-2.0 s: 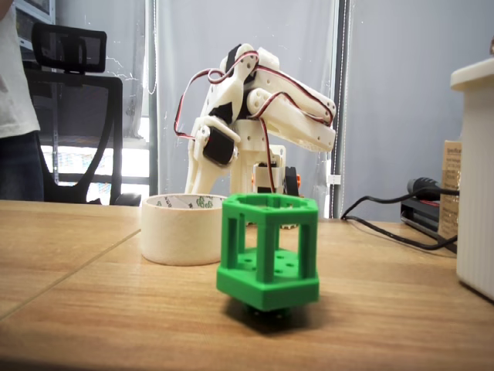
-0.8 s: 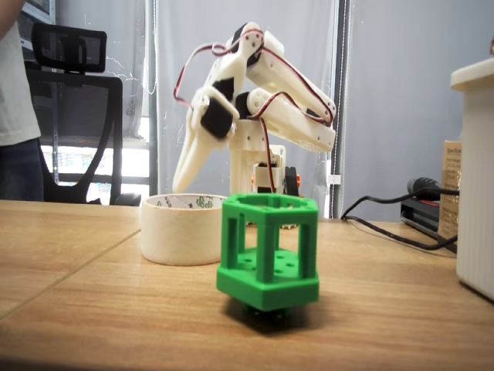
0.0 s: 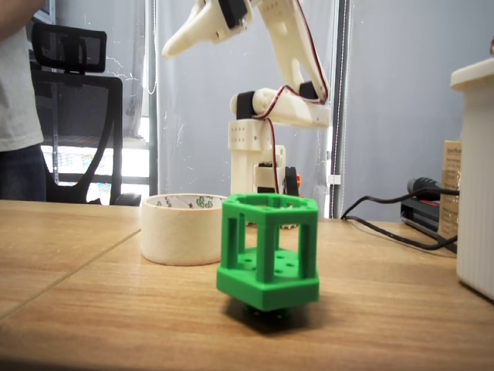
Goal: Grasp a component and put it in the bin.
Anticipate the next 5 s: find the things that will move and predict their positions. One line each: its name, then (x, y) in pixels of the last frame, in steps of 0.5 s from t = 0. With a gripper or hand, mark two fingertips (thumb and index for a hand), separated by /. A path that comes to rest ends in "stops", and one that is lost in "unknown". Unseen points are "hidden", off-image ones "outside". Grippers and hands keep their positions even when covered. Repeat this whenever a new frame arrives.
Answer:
white robot gripper: (164, 56)/(164, 53) (170, 46)/(171, 46) (201, 120)/(205, 121) (224, 151)/(227, 152) (230, 138)/(233, 137) (254, 153)/(257, 152) (259, 156)/(265, 155) (258, 163)/(275, 164) (255, 191)/(273, 201) (244, 201)/(261, 210) (232, 211)/(248, 219)

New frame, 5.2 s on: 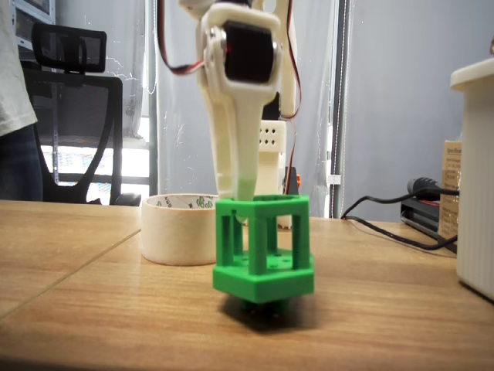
green hexagonal plastic component: (263, 254) (260, 253) (254, 235) (241, 238) (238, 169) (235, 99) (236, 36) (230, 50) (215, 98) (199, 130) (167, 132)
white robot gripper: (227, 215)/(243, 223) (229, 234)/(246, 238) (230, 229)/(236, 228) (228, 226)/(238, 226) (228, 153)/(236, 153) (227, 80)/(235, 80) (228, 20)/(236, 20) (224, 35)/(231, 36) (212, 84)/(218, 85) (196, 117)/(201, 119) (166, 118)/(170, 119)

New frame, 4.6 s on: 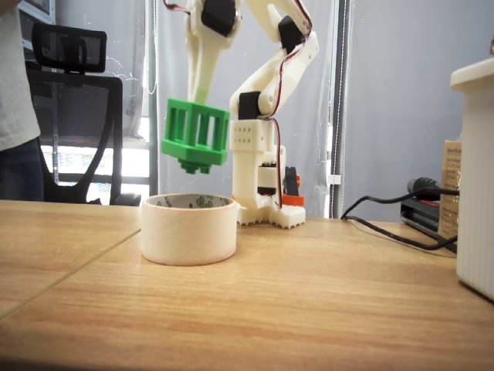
green hexagonal plastic component: (195, 135) (160, 131) (174, 159) (181, 162) (187, 165) (193, 197) stops
white robot gripper: (192, 123)/(198, 124) (160, 117)/(163, 118) (172, 146)/(177, 148) (178, 148)/(183, 150) (184, 150)/(188, 152) (186, 152)/(195, 154) (170, 117)/(178, 118) (151, 77)/(155, 78) (161, 114)/(164, 116) (175, 176)/(179, 177) (184, 209)/(188, 211)

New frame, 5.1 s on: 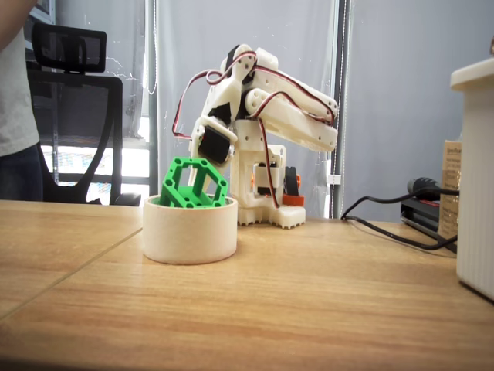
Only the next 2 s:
human hand: outside outside outside (15, 182)/(32, 200) (2, 175)/(7, 191)

